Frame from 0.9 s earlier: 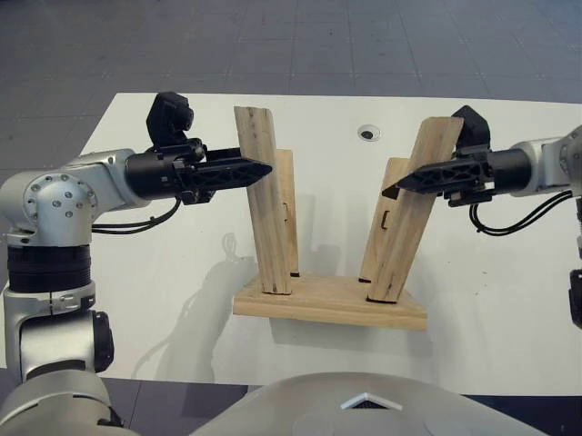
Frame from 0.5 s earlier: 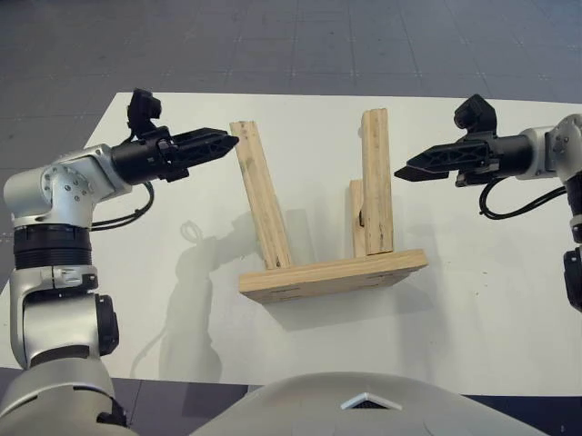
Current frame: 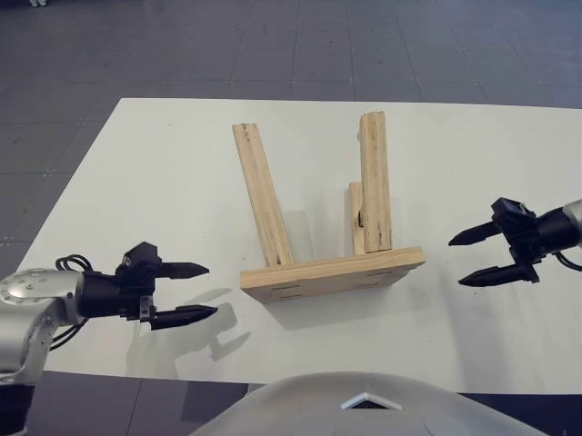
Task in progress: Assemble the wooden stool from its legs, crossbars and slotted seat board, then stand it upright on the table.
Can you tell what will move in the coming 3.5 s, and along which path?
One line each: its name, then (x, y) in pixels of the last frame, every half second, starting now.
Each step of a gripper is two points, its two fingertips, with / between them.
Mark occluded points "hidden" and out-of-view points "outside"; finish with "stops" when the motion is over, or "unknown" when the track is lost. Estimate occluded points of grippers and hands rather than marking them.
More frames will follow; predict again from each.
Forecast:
wooden stool: (326, 223) (338, 219) (337, 220) (328, 215) (333, 203) (316, 140) (312, 149) (310, 153)
left gripper: (218, 310)/(210, 271) (266, 322)/(259, 274) (289, 310)/(281, 267) (285, 295)/(276, 274) (274, 220)/(265, 221) (262, 97)/(255, 114) (240, 91)/(231, 125) (170, 75)/(169, 111)
right gripper: (457, 282)/(448, 244) (405, 300)/(407, 242) (400, 293)/(404, 247) (402, 270)/(406, 250) (436, 202)/(430, 203) (392, 99)/(387, 118) (385, 108)/(383, 149) (414, 99)/(412, 142)

